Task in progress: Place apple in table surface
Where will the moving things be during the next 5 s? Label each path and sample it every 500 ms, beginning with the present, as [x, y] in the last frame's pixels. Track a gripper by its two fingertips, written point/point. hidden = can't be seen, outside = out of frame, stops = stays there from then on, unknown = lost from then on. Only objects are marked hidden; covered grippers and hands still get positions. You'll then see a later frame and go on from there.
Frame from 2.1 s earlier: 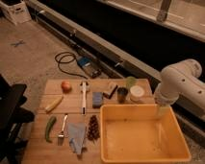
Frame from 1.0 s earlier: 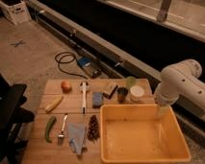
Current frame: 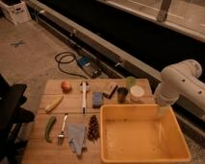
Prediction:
robot's right gripper: [159, 118]/[154, 98] [154, 109]/[149, 89] [129, 99]/[123, 79] [117, 97]/[110, 78] [116, 96]/[108, 77] [98, 90]/[92, 73] [81, 89]/[75, 72] [77, 89]/[72, 73] [78, 90]/[73, 74] [74, 90]/[71, 75] [70, 90]/[66, 75]

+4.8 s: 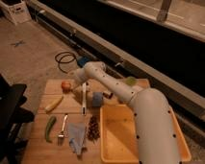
red apple: [66, 87] [66, 86] [65, 86] [65, 85] [65, 85] [65, 85] [66, 85] [63, 80] [63, 79] [66, 83] [68, 89]
robot's right gripper: [72, 89]/[68, 75] [67, 90]/[64, 77] [65, 93]/[62, 82] [65, 90]/[63, 85] [65, 90]/[63, 85] [65, 90]/[63, 85] [65, 90]/[64, 85] [64, 86]/[62, 81] [62, 83]/[60, 78] [67, 87]/[65, 82] [68, 93]/[66, 88]

